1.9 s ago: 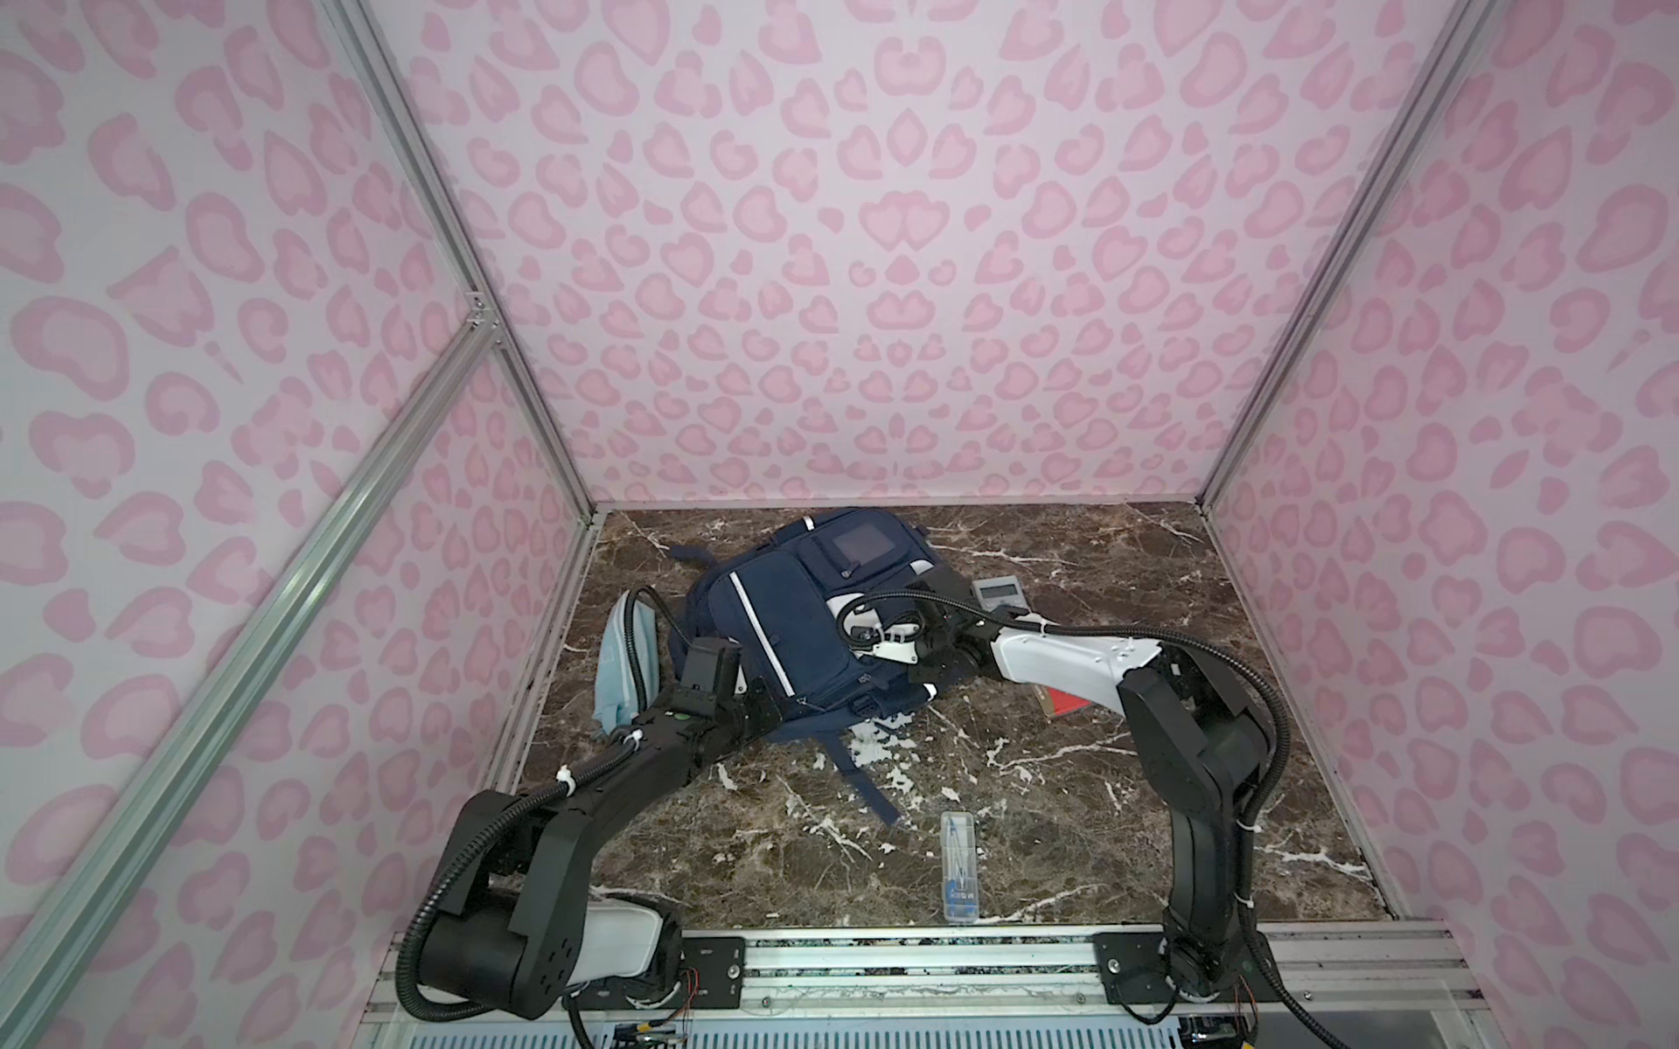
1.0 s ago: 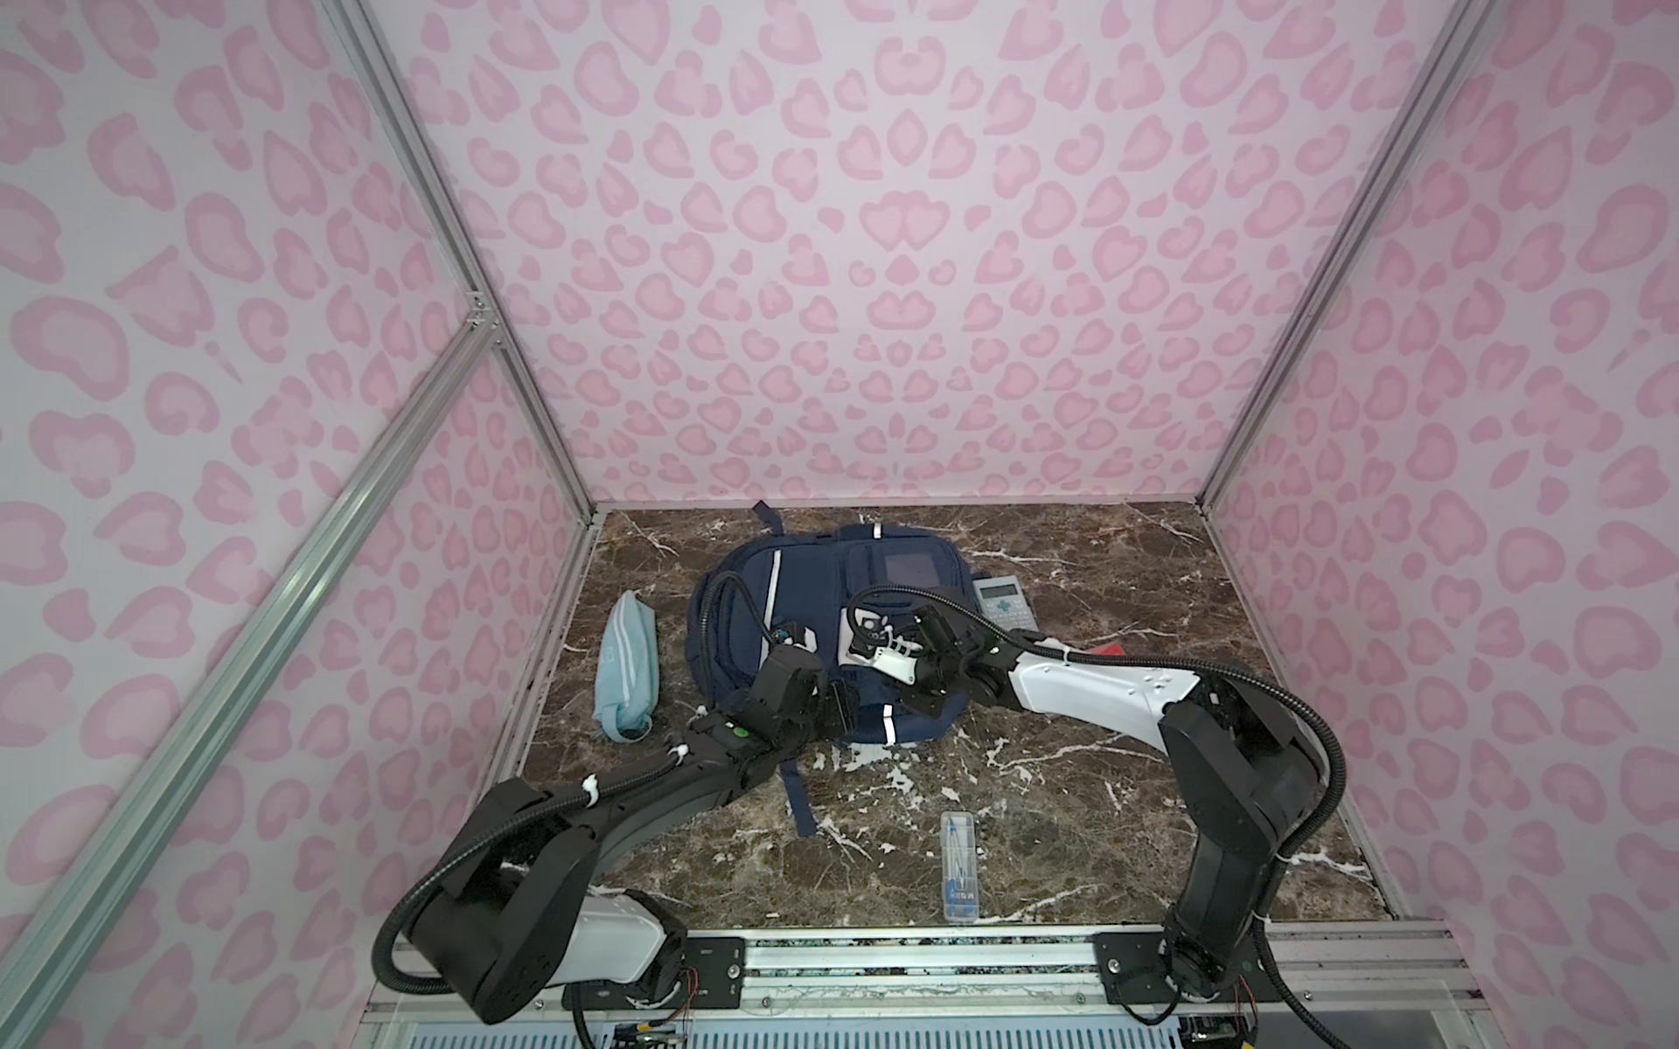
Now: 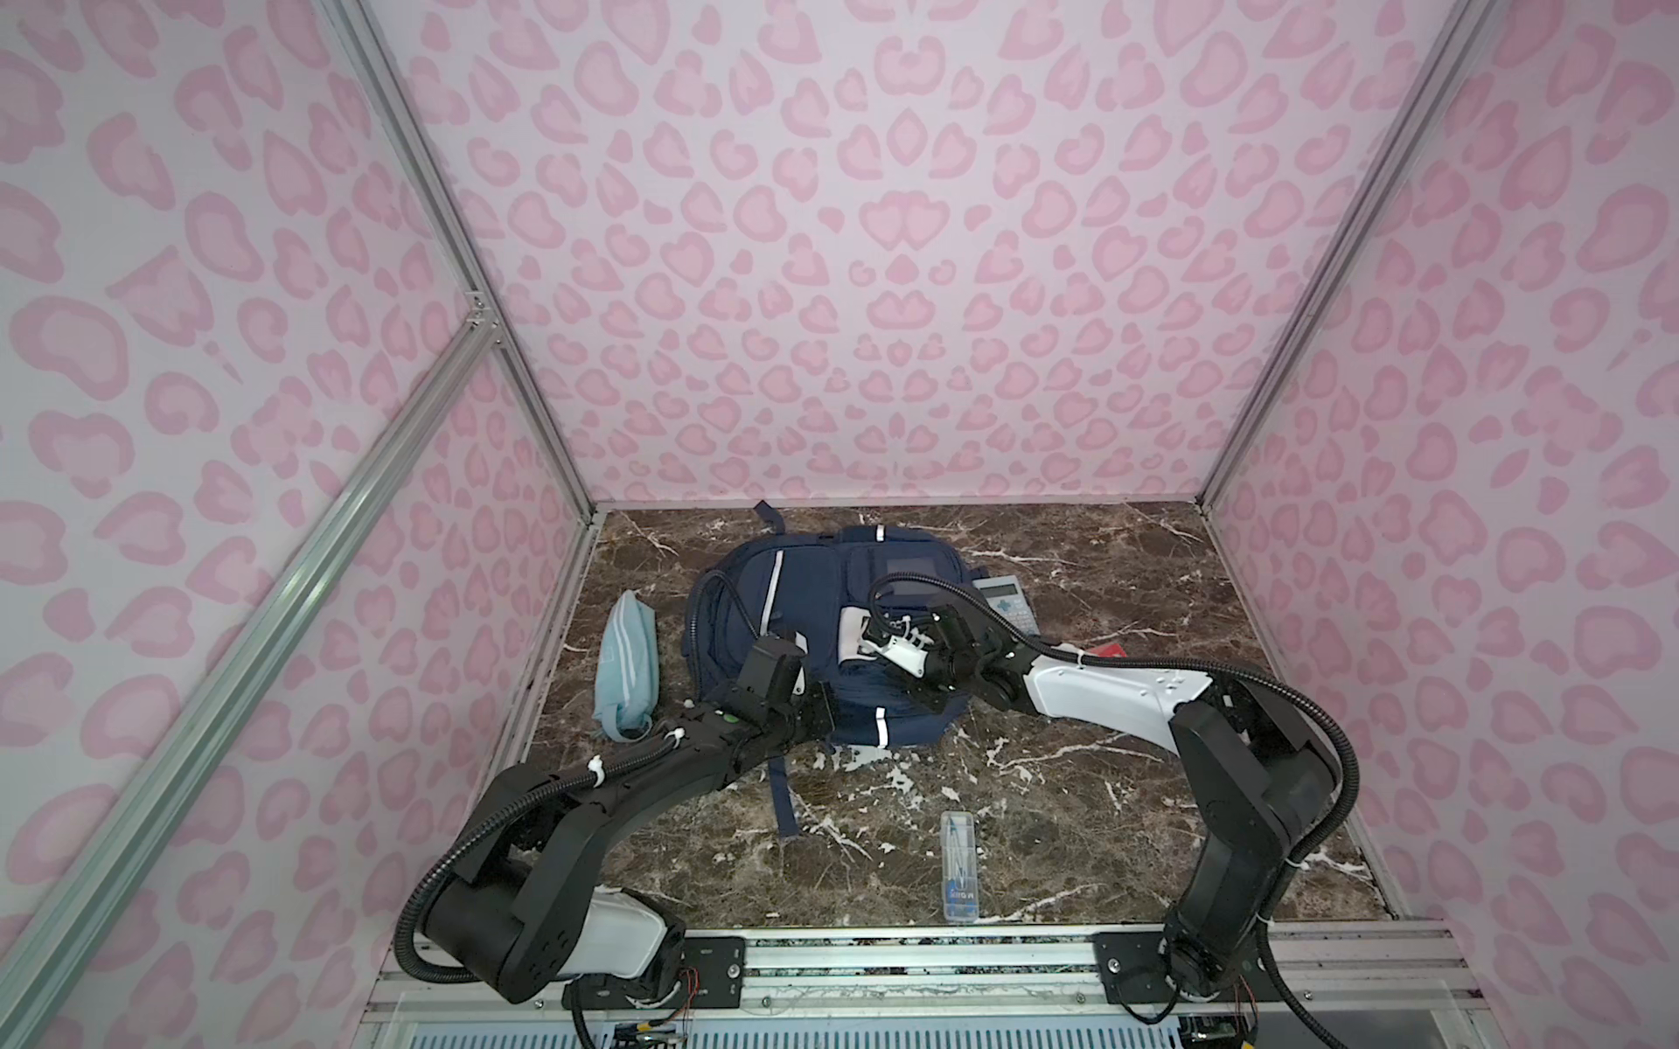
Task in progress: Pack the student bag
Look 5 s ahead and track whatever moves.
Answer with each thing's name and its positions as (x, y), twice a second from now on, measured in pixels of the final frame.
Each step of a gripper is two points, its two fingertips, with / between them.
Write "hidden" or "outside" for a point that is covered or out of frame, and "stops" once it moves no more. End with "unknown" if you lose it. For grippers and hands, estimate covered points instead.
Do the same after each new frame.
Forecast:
navy blue backpack: (829, 632) (831, 639) (834, 646) (831, 648) (835, 640) (846, 638) (857, 644) (868, 650) (874, 655) stops
grey calculator: (1007, 619) (1007, 619) (1007, 619) (1007, 619) (1007, 619) (1010, 620) (1015, 621) (1021, 622) (1032, 632) (1042, 640) (1043, 641)
left gripper: (834, 719)/(832, 708) (832, 714)/(829, 703) (830, 709)/(827, 699) (808, 706)/(805, 696) (787, 701)/(782, 690) (776, 697)/(771, 686) (771, 696)/(766, 685) (766, 695)/(761, 685) (778, 717)/(772, 706) (791, 734)/(786, 723) (808, 732)/(804, 721)
right gripper: (889, 690)/(895, 679) (880, 710)/(885, 699) (870, 730)/(875, 720) (865, 717)/(870, 706) (880, 697)/(886, 687) (882, 698)/(886, 688) (864, 712)/(868, 702) (847, 726)/(850, 716) (839, 722)/(841, 712) stops

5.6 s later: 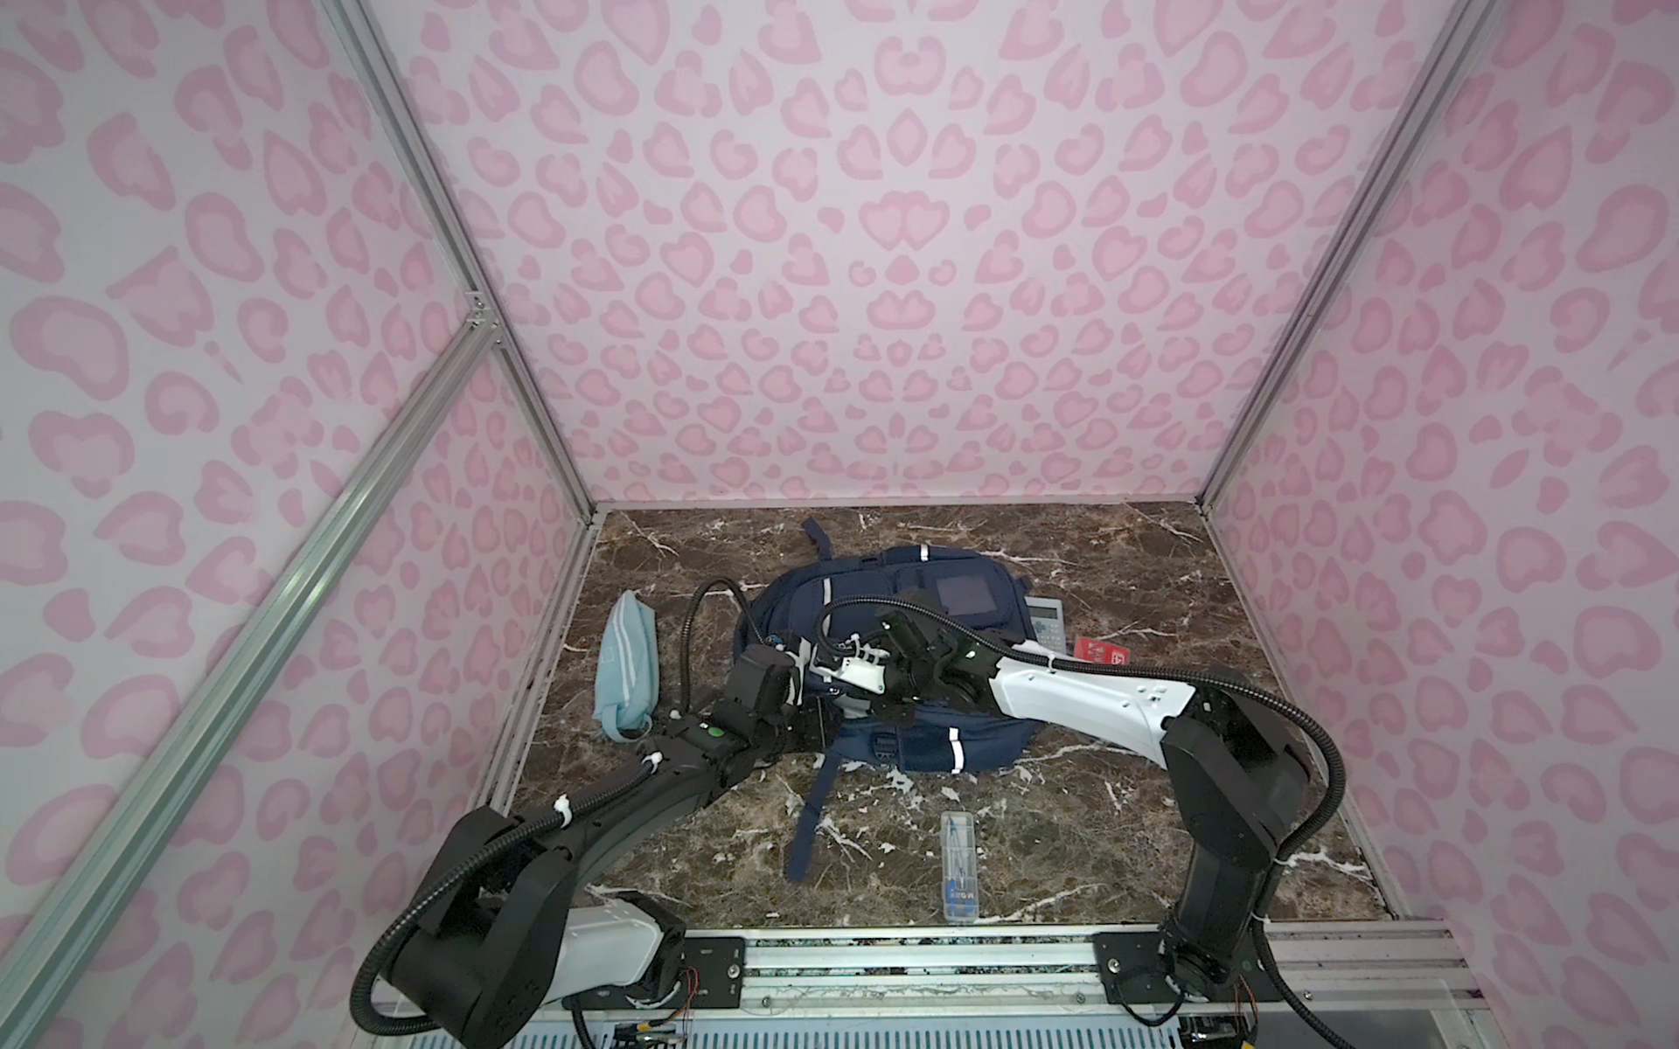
left gripper: (829, 729)/(826, 719) (825, 731)/(823, 720) (786, 710)/(782, 700) (793, 734)/(790, 724) (810, 738)/(807, 727) (811, 732)/(808, 722) (809, 726)/(804, 716) (804, 721)/(799, 711) (798, 717)/(792, 706) stops

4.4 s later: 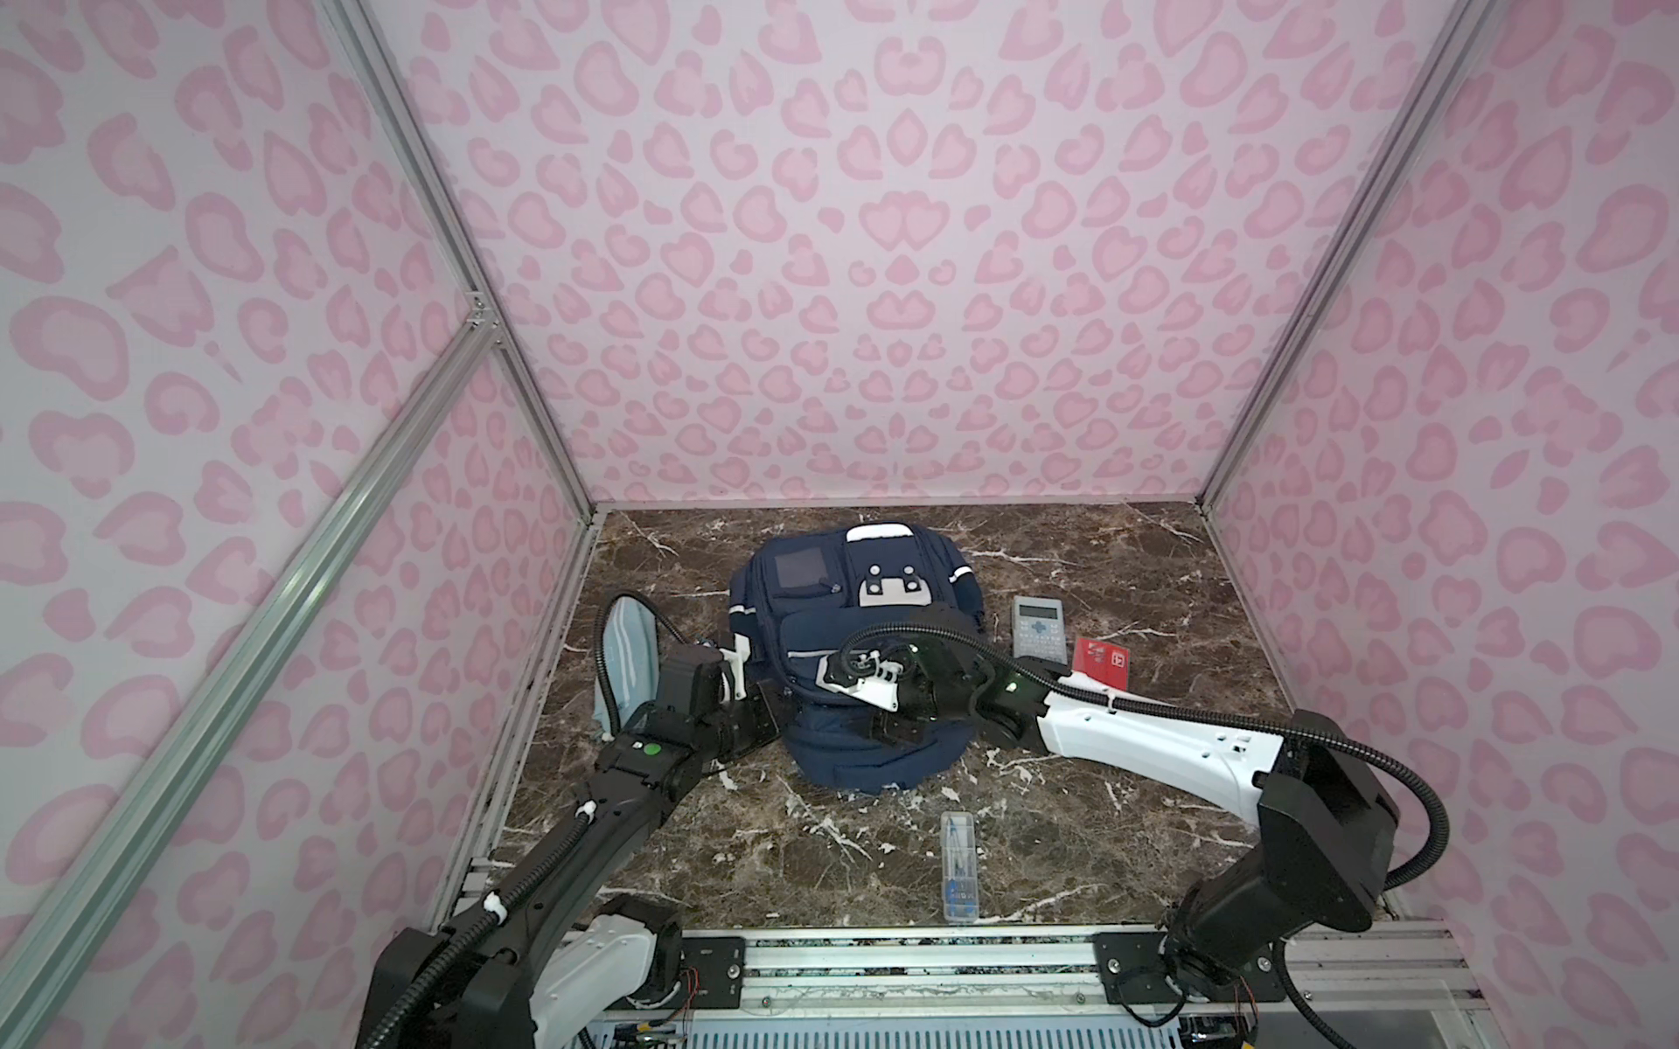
navy blue backpack: (855, 650) (860, 653) (887, 663) (873, 663) stops
light blue pencil pouch: (627, 663) (627, 663) (627, 663) (627, 663) (627, 663) (633, 666) (661, 680) (689, 694) (706, 703) (708, 703) (731, 697)
left gripper: (792, 713)/(787, 703) (798, 713)/(792, 703) (790, 684)/(784, 674) (778, 685)/(769, 670) (753, 686)/(732, 652) (676, 683)/(661, 642) (696, 703)/(674, 666) (717, 722)/(687, 691) (733, 720)/(701, 693) (722, 703)/(691, 677) (740, 679)/(721, 643)
right gripper: (860, 724)/(863, 713) (839, 724)/(842, 713) (850, 719)/(853, 708) (846, 711)/(849, 700) (841, 710)/(840, 697) (791, 706)/(776, 683) (775, 711)/(759, 687) (758, 716)/(742, 692) (749, 726)/(734, 702) (729, 742)/(716, 720) (766, 734)/(757, 718)

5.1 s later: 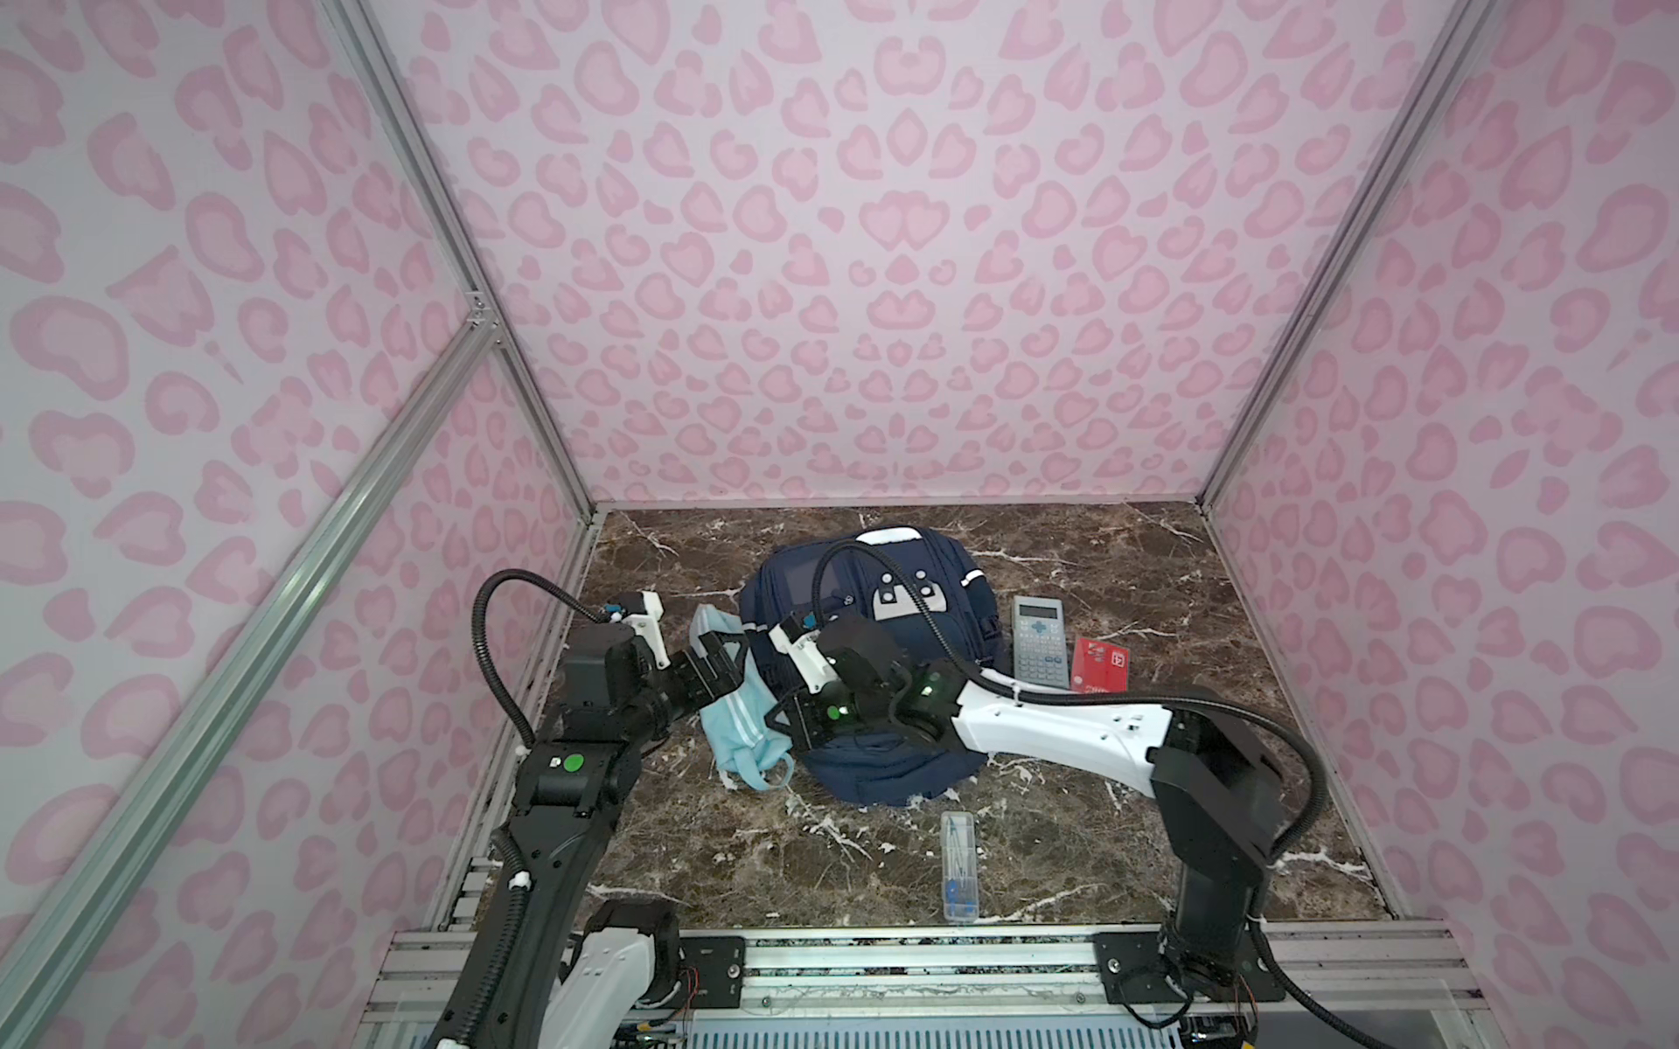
navy blue backpack: (871, 661) (871, 661) (869, 659) (860, 650) (860, 651) (858, 655) (860, 669) (844, 666) (829, 663) stops
light blue pencil pouch: (737, 695) (934, 641) (1013, 663) (985, 684) (987, 682) (978, 682) (923, 656) hidden hidden hidden hidden
left gripper: (745, 674)/(729, 635) (859, 711)/(860, 665) (923, 730)/(940, 701) (910, 721)/(924, 700) (904, 740)/(921, 720) (885, 678)/(895, 664) (874, 650)/(876, 637) (855, 633)/(855, 620) (853, 645)/(853, 632) (850, 658)/(850, 645) (853, 661)/(853, 648)
right gripper: (777, 732)/(769, 716) (965, 692)/(962, 680) (1029, 707)/(1027, 697) (1003, 723)/(1003, 713) (1005, 722)/(1005, 711) (992, 723)/(992, 713) (908, 684)/(908, 674) (851, 682)/(854, 669) (871, 687)/(874, 666) (937, 750)/(937, 719) (939, 863)/(937, 829)

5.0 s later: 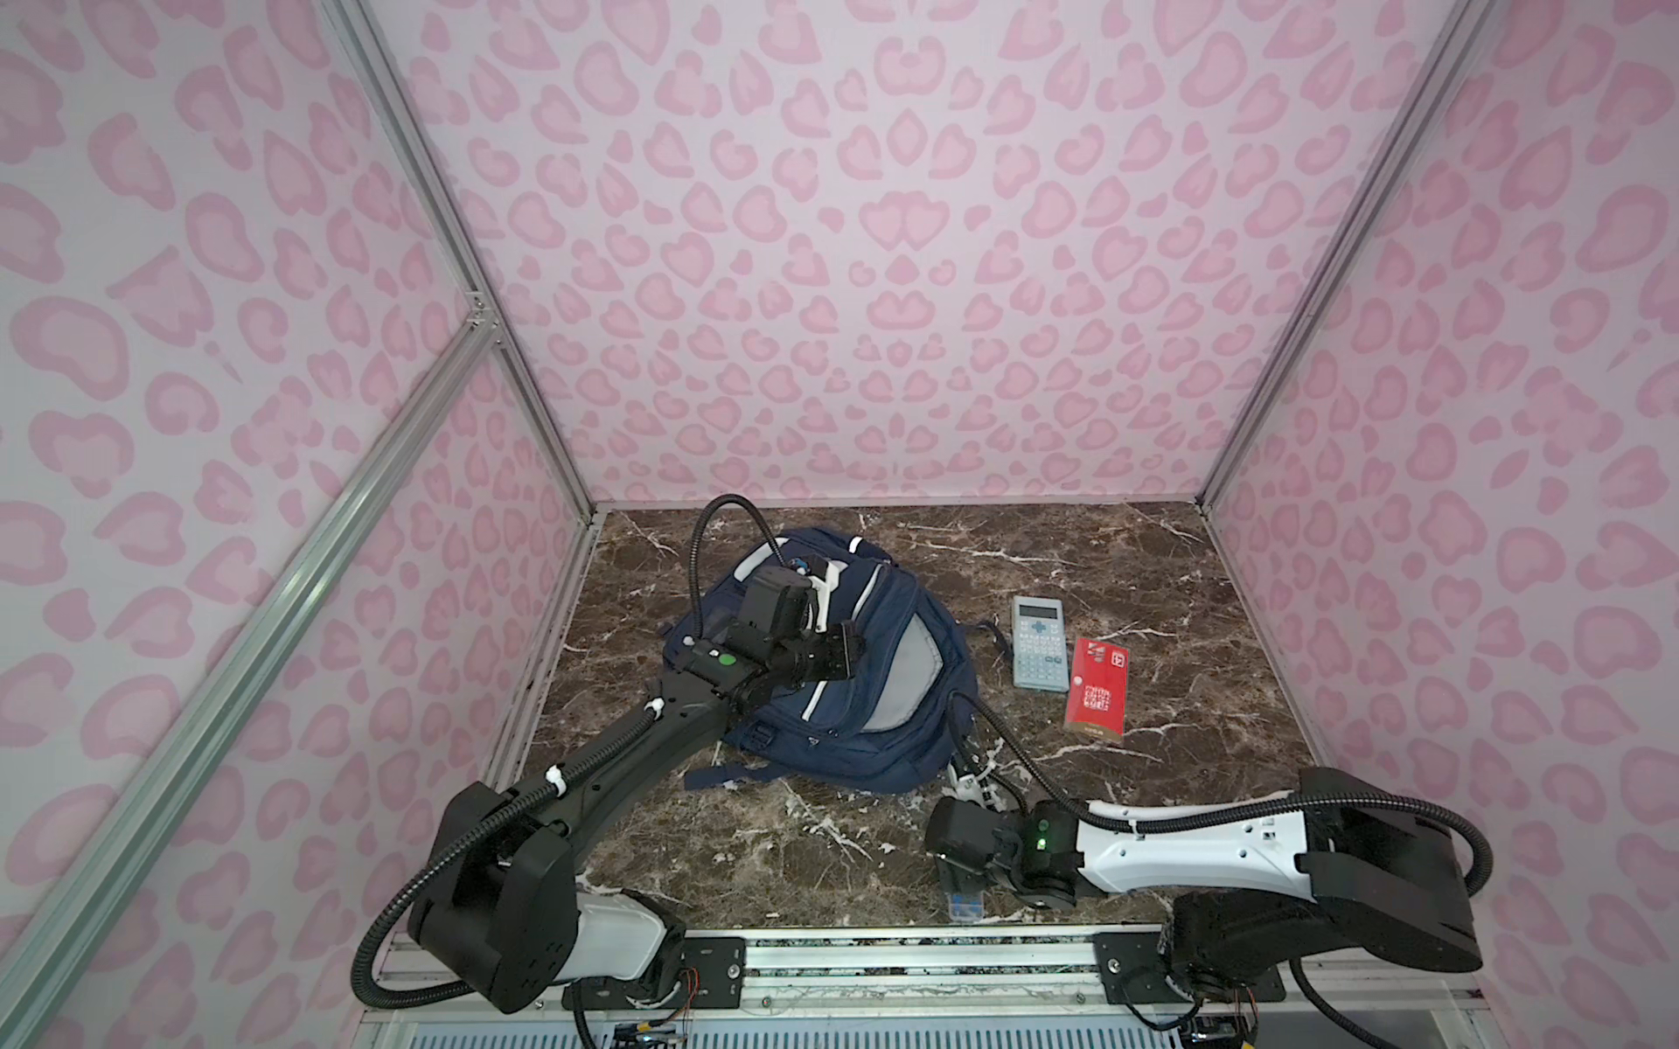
clear plastic stationery case: (960, 865) (981, 858) (918, 705) hidden hidden hidden hidden hidden hidden hidden hidden
flat red packet: (1099, 682) (1099, 682) (1099, 682) (1099, 682) (1099, 682) (1099, 682) (1099, 682) (1099, 682) (1100, 683) (1097, 702) (1056, 755)
left gripper: (853, 661)/(853, 648) (853, 663)/(853, 650) (859, 646)/(859, 633) (863, 635)/(863, 622) (860, 648)/(860, 635) (860, 648)/(860, 635) (856, 659)/(856, 646) (859, 680)/(861, 648) (876, 705)/(878, 662) (897, 718)/(897, 667) (909, 732)/(909, 680)
right gripper: (939, 863)/(937, 829) (965, 852)/(963, 834) (906, 699)/(906, 685) (874, 656)/(876, 640) (916, 629)/(921, 606) (895, 643)/(900, 619) (916, 664)/(922, 641) (1029, 667)/(1031, 638) (1080, 665)/(1081, 637) (1070, 682)/(1073, 656) (1028, 741)/(1028, 704)

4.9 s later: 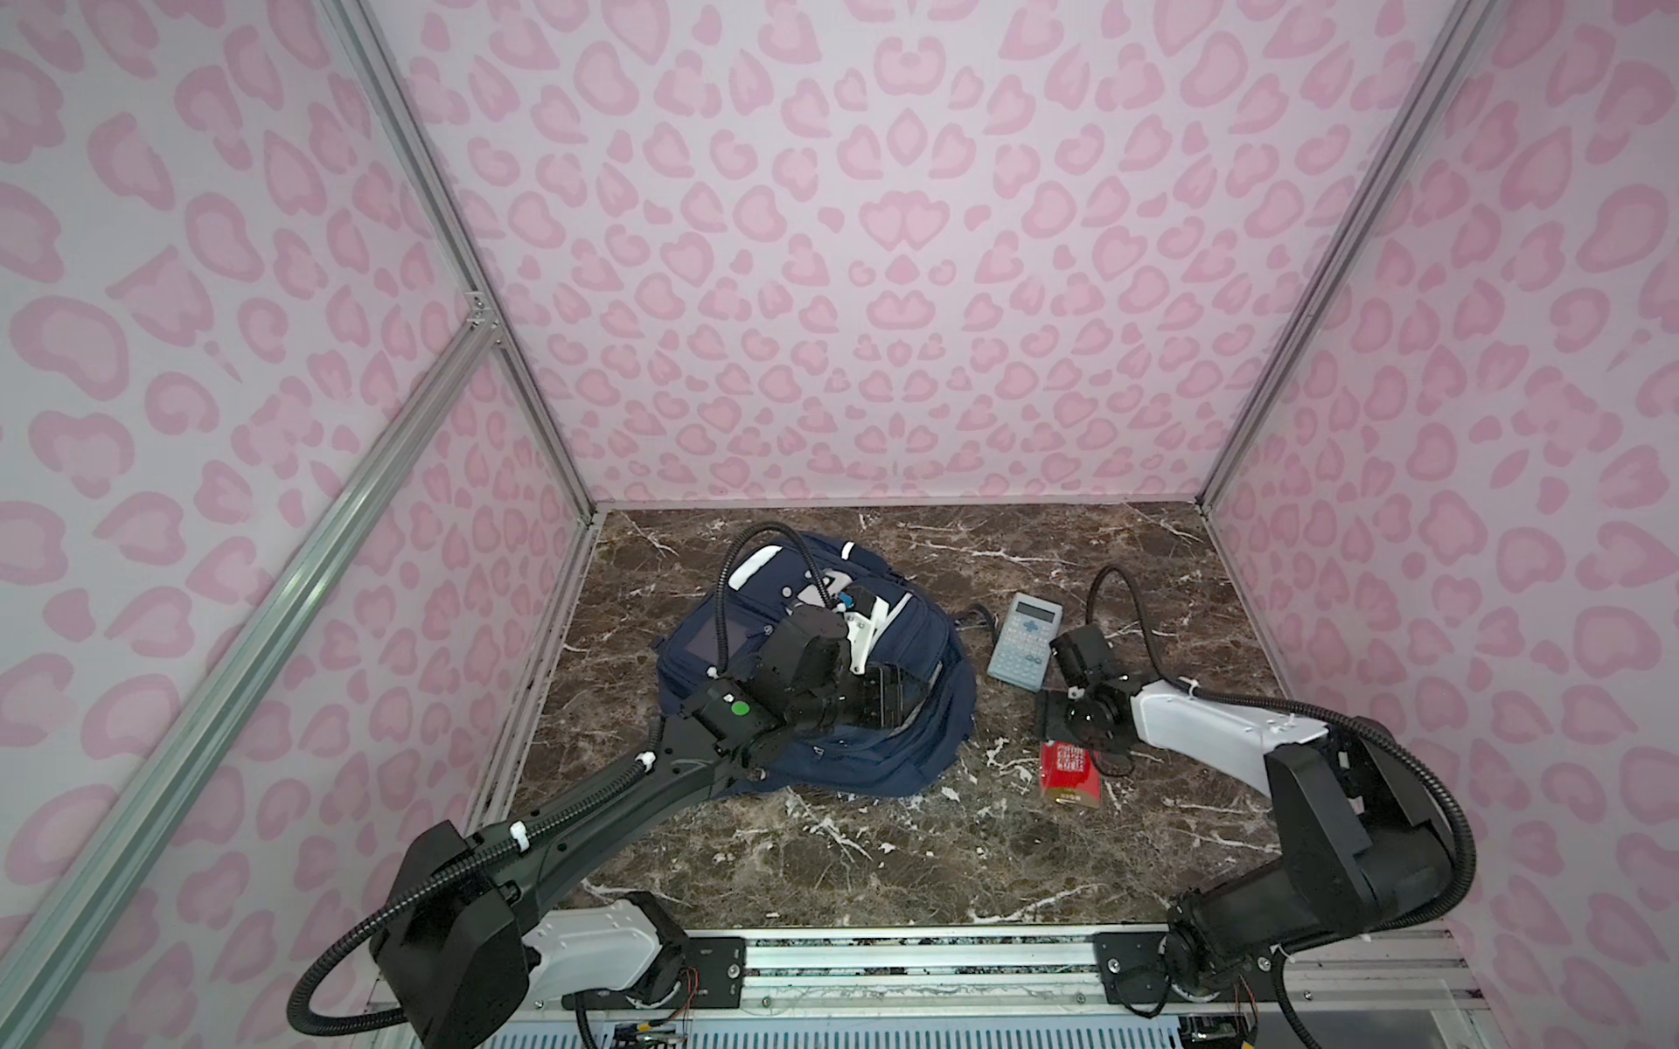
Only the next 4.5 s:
flat red packet: (1068, 750) (1034, 766) (1038, 767) (1044, 765) (1044, 756) (1057, 729) (1023, 687) (955, 669) (947, 666) (906, 662)
left gripper: (897, 724)/(897, 671) (960, 761)/(962, 718) (1005, 783)/(1011, 746) (1009, 784)/(1014, 744) (1006, 782)/(1011, 741) (1000, 753)/(1005, 705) (934, 719)/(952, 682) (905, 700)/(918, 674) (900, 700)/(910, 682) (869, 659)/(873, 645)
right gripper: (1039, 734)/(1039, 698) (1020, 753)/(1023, 720) (1046, 750)/(1048, 730) (1051, 750)/(1051, 735) (1053, 750)/(1053, 738) (1066, 728)/(1066, 718) (1031, 687)/(1031, 679) (963, 666)/(963, 656) (955, 663)/(955, 653) (909, 650)/(911, 640)

